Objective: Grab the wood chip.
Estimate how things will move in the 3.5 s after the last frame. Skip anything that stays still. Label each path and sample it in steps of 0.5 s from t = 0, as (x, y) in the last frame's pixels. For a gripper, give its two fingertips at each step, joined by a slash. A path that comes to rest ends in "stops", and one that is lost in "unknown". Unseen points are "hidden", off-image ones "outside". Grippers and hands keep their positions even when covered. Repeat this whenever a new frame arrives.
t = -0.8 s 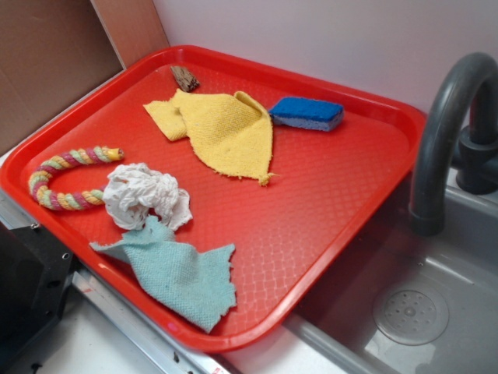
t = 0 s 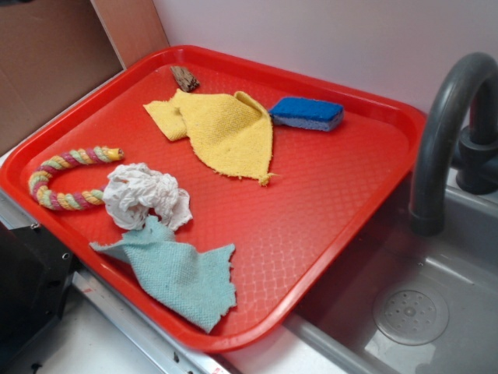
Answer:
robot's right gripper: outside (61, 26)/(119, 5) (104, 54)/(154, 34) (147, 62)/(194, 43) (153, 84)/(198, 67) (162, 90)/(206, 74) (174, 88)/(204, 78) (172, 90)/(198, 81)

